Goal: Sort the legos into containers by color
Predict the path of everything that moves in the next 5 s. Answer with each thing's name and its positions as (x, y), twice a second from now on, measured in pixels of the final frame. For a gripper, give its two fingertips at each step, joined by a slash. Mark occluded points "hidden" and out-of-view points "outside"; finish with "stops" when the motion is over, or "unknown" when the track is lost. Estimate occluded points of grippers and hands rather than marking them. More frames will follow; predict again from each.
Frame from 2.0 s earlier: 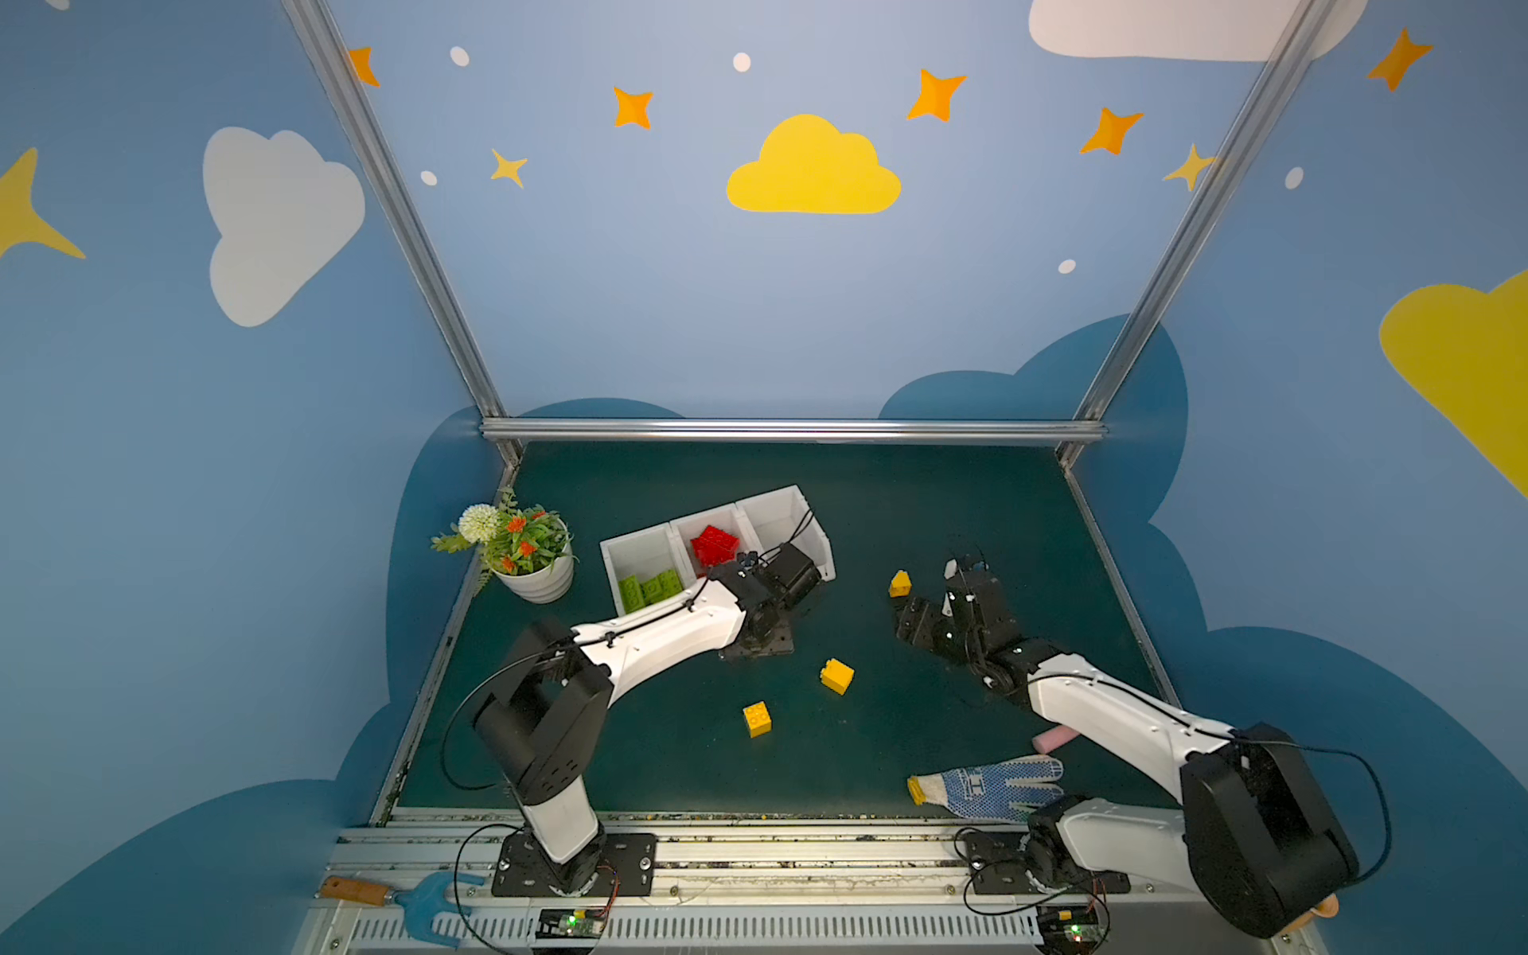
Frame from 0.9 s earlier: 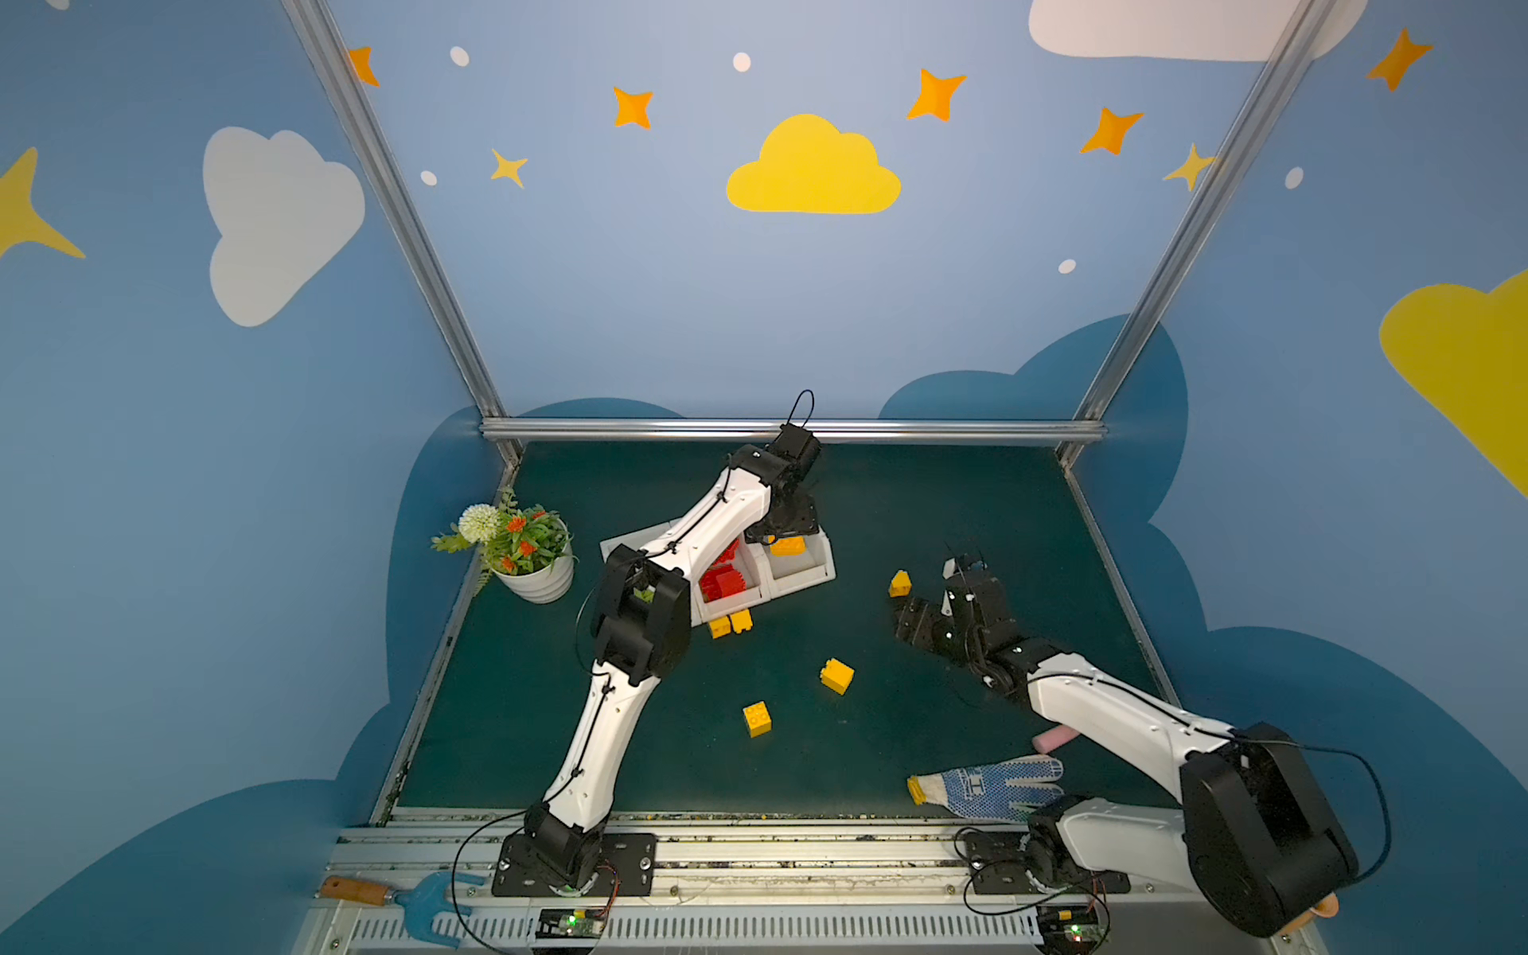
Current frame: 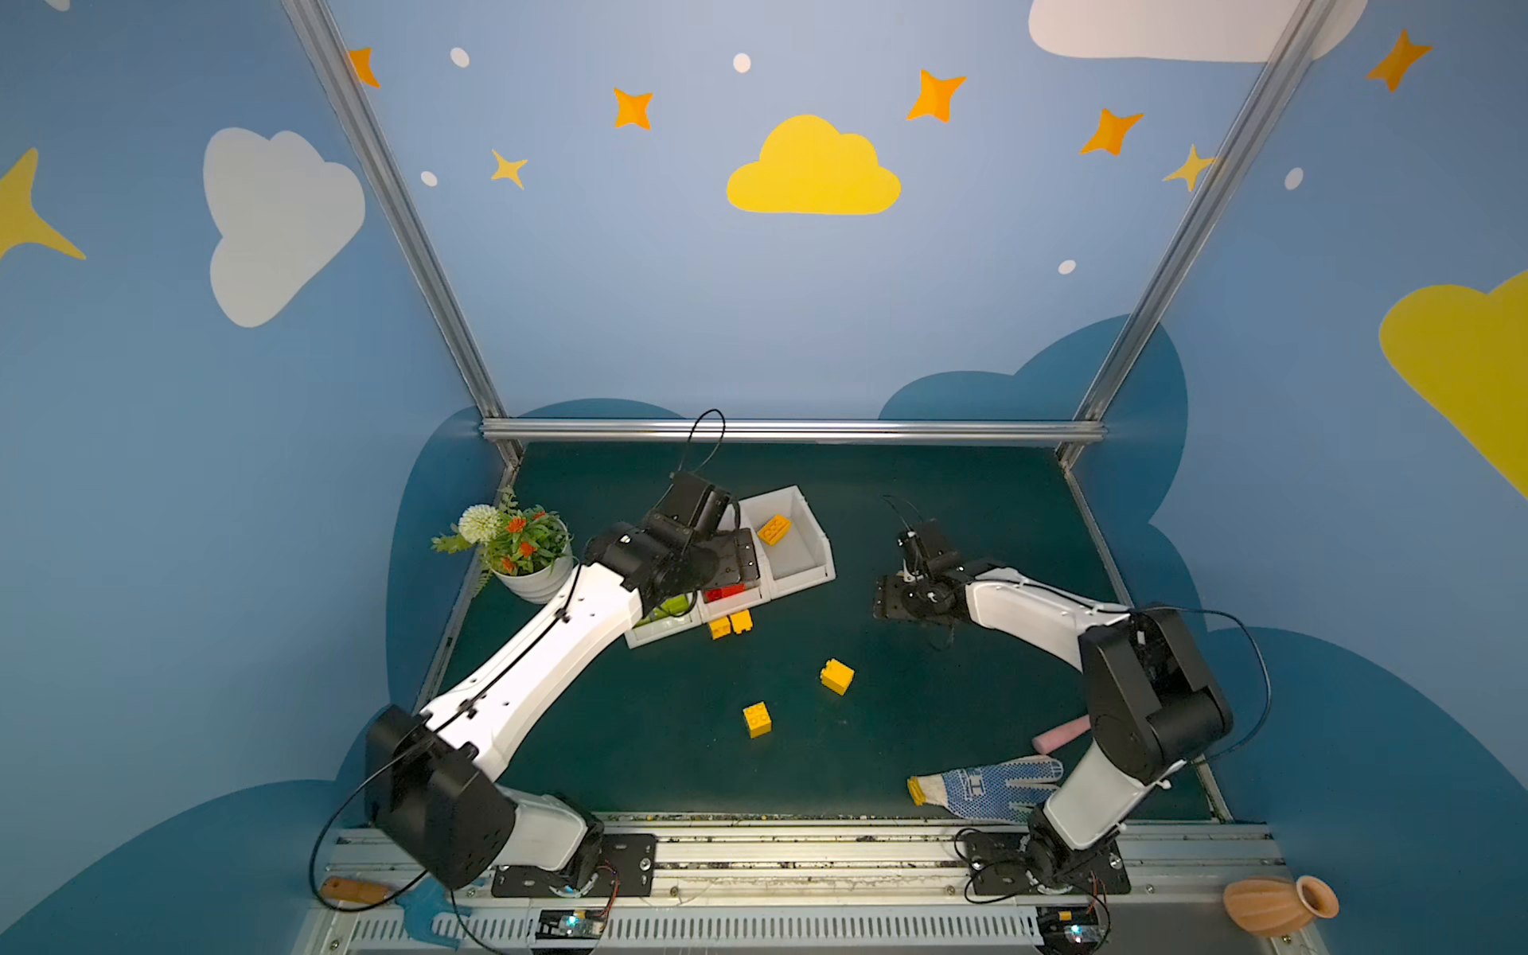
robot's left gripper: (692, 564)/(751, 556) (640, 606)/(704, 601) (638, 614)/(701, 610) (639, 615)/(702, 610) (640, 615)/(703, 610) (640, 616)/(703, 610) (646, 621)/(708, 613) (650, 676)/(708, 660) (646, 689)/(702, 670) (662, 656)/(717, 637) (696, 624)/(733, 612)
robot's right gripper: (879, 601)/(923, 604) (880, 598)/(922, 598) (883, 599)/(912, 598) (886, 599)/(909, 597) (885, 592)/(917, 589) (894, 589)/(908, 588) (860, 577)/(874, 574) (795, 534)/(808, 530) (774, 535)/(792, 530) (796, 542)/(827, 536) (861, 588)/(893, 587)

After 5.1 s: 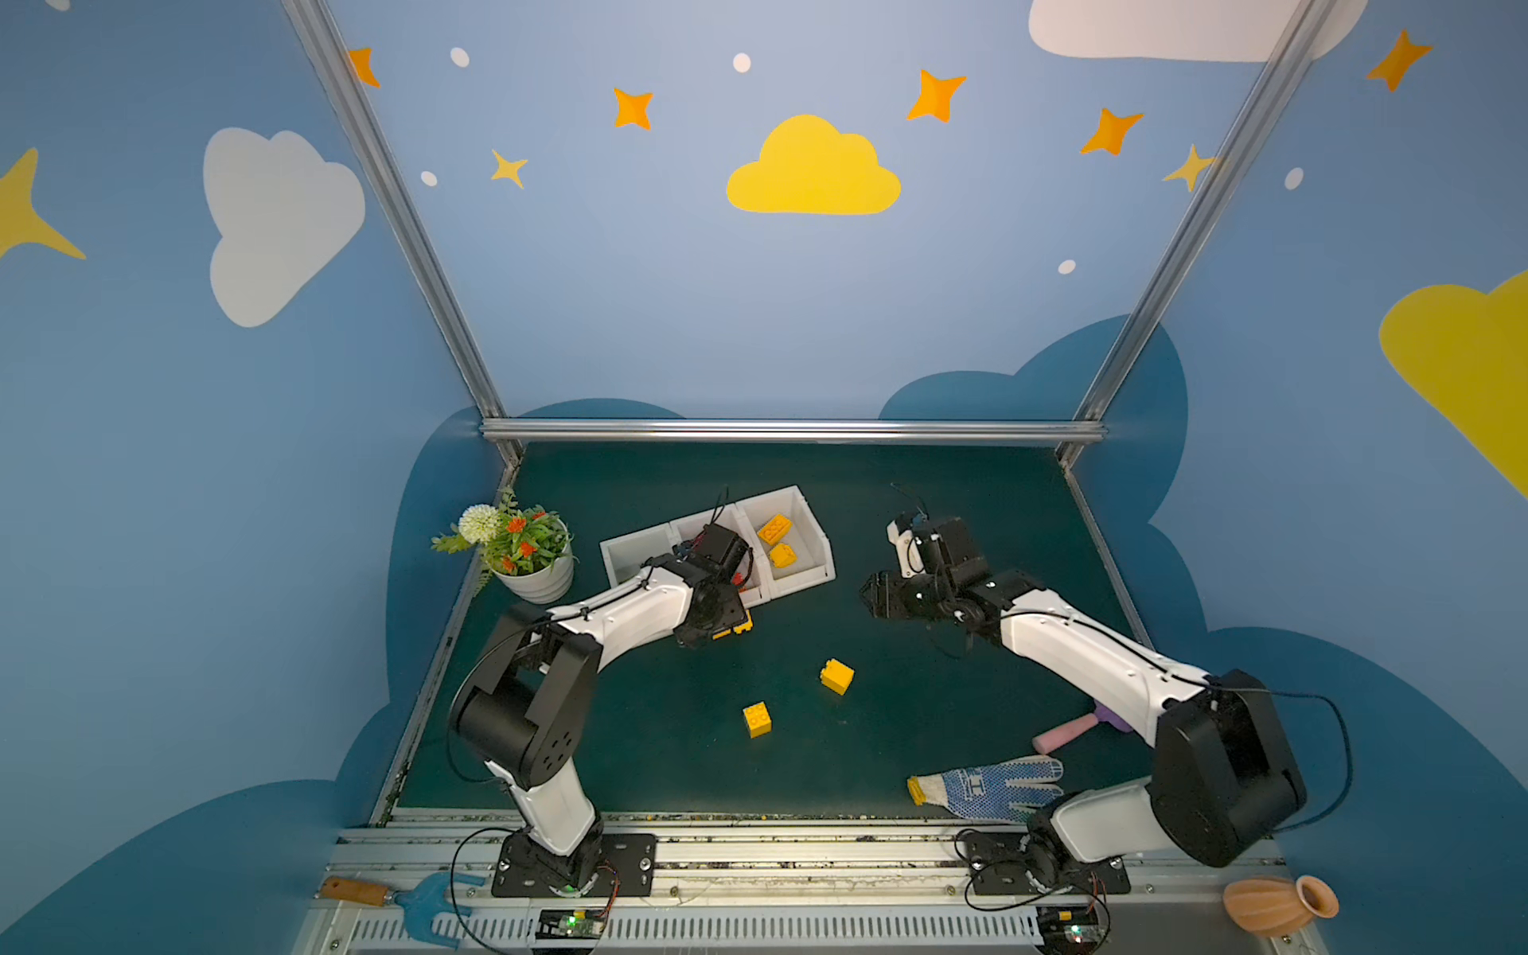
robot's left gripper: (697, 625)/(733, 614) (709, 620)/(736, 613) (693, 627)/(733, 615) (683, 637)/(721, 626) (697, 631)/(719, 625) (709, 623)/(728, 618) (736, 579)/(756, 574) (709, 632)/(746, 625) (712, 642)/(744, 637) (721, 641)/(736, 639) (738, 600)/(753, 598)

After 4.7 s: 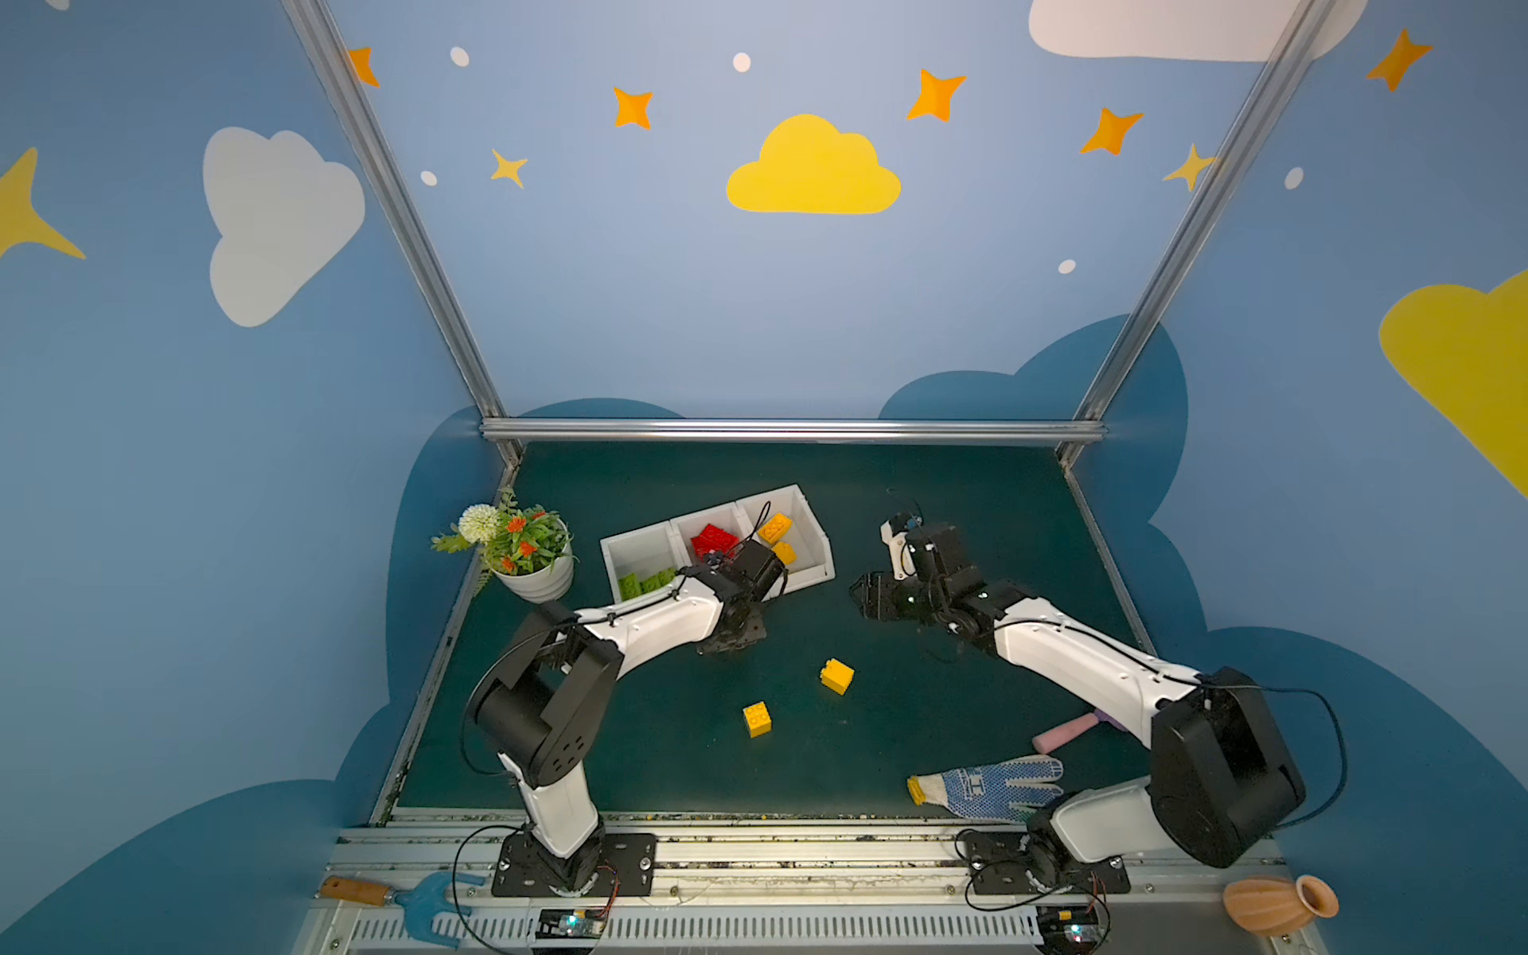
square yellow lego brick: (836, 676) (836, 676) (836, 676) (836, 676) (836, 676) (836, 676) hidden hidden hidden (817, 590) hidden
robot's left gripper: (725, 633)/(740, 630) (746, 571)/(762, 569) (776, 531)/(791, 529) (765, 525)/(795, 520) (732, 544)/(774, 534) (709, 606)/(752, 595) (691, 622)/(736, 609) (686, 627)/(731, 614) (678, 640)/(724, 627) (664, 671)/(716, 656) (686, 685)/(739, 674)
robot's right gripper: (853, 590)/(886, 589) (852, 590)/(885, 589) (851, 590)/(884, 589) (843, 601)/(881, 599) (829, 641)/(870, 631) (823, 682)/(860, 665) (815, 693)/(840, 675) (827, 680)/(838, 672) (821, 652)/(833, 645) (804, 549)/(816, 545) (778, 523)/(801, 517)

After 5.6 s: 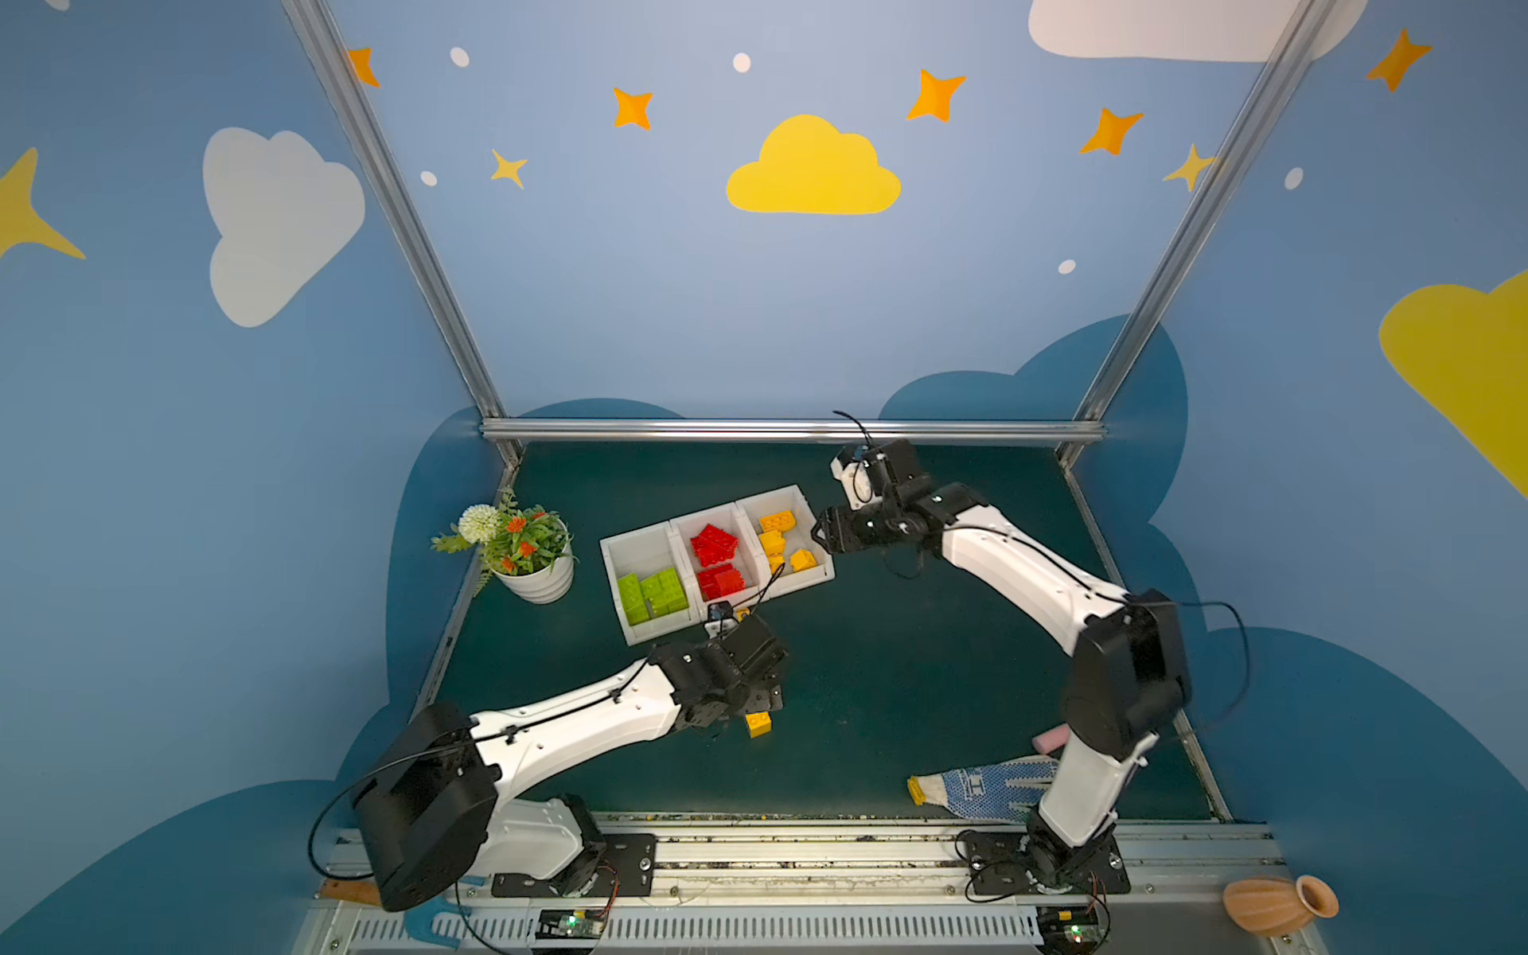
square yellow lego brick: (757, 719) hidden hidden hidden hidden hidden hidden (790, 540) stops
robot's left gripper: (723, 690)/(775, 686) (741, 712)/(778, 713) (735, 723)/(767, 723) (733, 721)/(765, 721) (745, 713)/(762, 713) (750, 682)/(767, 681) (767, 583)/(784, 581) (783, 526)/(798, 524) (765, 522)/(801, 518) (704, 520)/(758, 509) (610, 569)/(678, 557)
robot's right gripper: (817, 532)/(850, 527) (872, 569)/(906, 568) (876, 562)/(911, 562) (874, 563)/(909, 563) (872, 565)/(908, 565) (870, 577)/(904, 577) (877, 629)/(912, 631) (877, 621)/(913, 624) (862, 633)/(901, 633) (796, 626)/(841, 615) (748, 621)/(783, 610)

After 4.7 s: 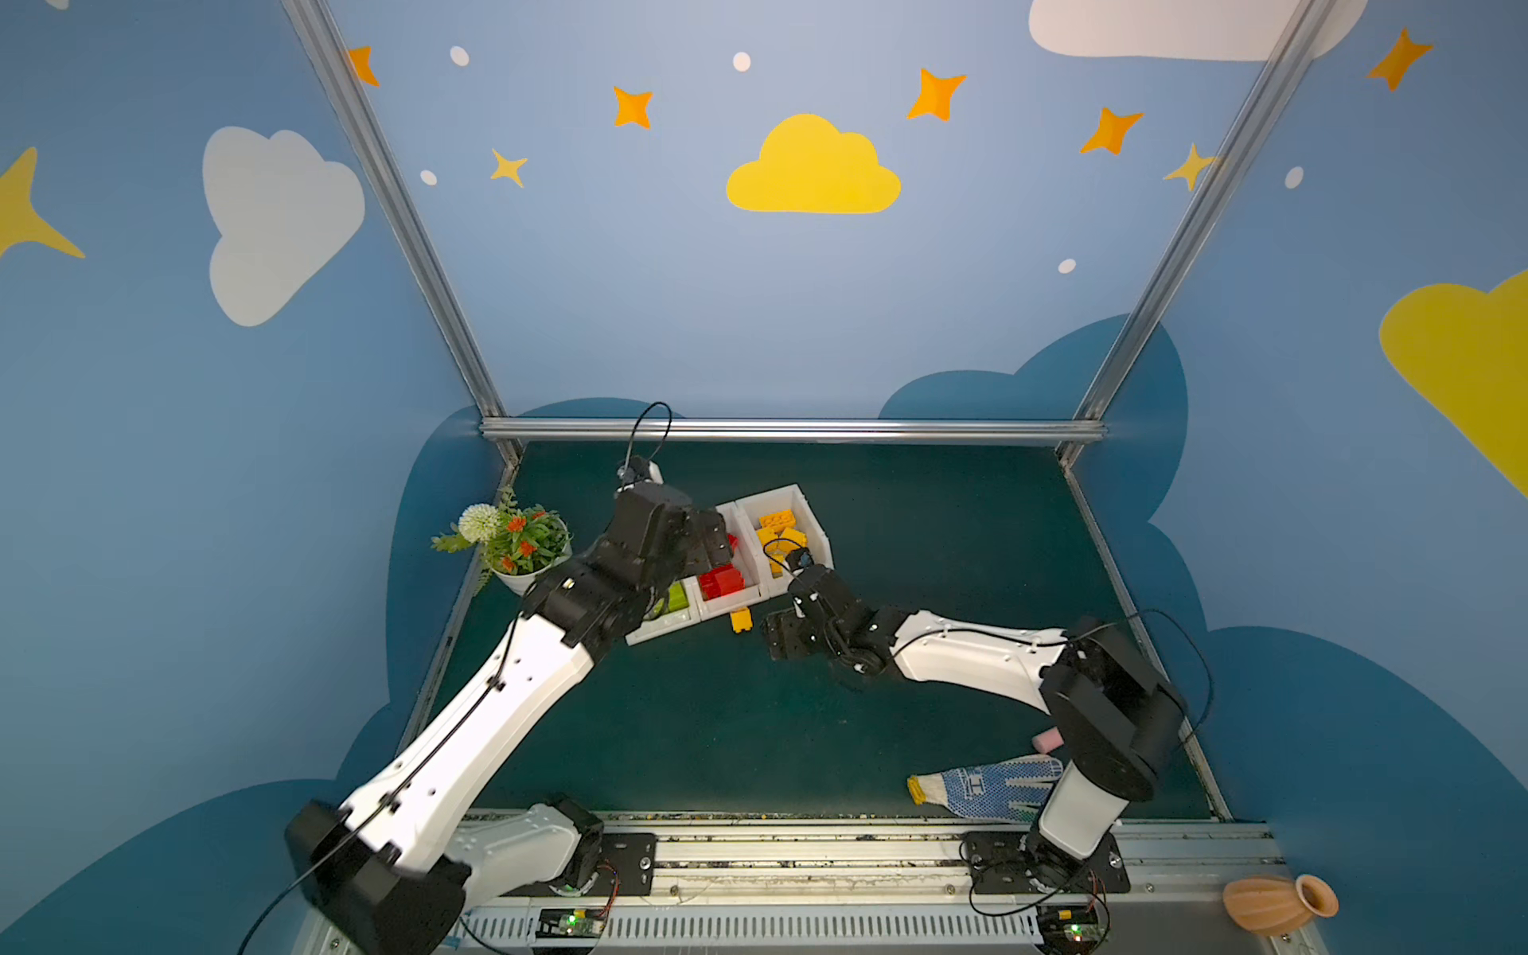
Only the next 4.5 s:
small yellow lego brick: (742, 621) (742, 621) hidden hidden hidden hidden (778, 554) (778, 554) (782, 552) (793, 547)
robot's left gripper: (655, 536)/(720, 523) (589, 604)/(660, 595) (582, 607)/(652, 597) (583, 607)/(653, 597) (587, 608)/(657, 599) (588, 610)/(657, 601) (585, 612)/(654, 602) (543, 614)/(605, 590) (552, 601)/(610, 585) (565, 580)/(621, 568)
robot's right gripper: (766, 626)/(810, 613) (736, 617)/(767, 607) (732, 620)/(753, 613) (742, 622)/(755, 617) (771, 569)/(784, 566) (770, 527)/(791, 524) (782, 525)/(823, 517) (920, 556)/(978, 552) (1005, 595)/(1063, 610) (987, 575)/(1044, 584)

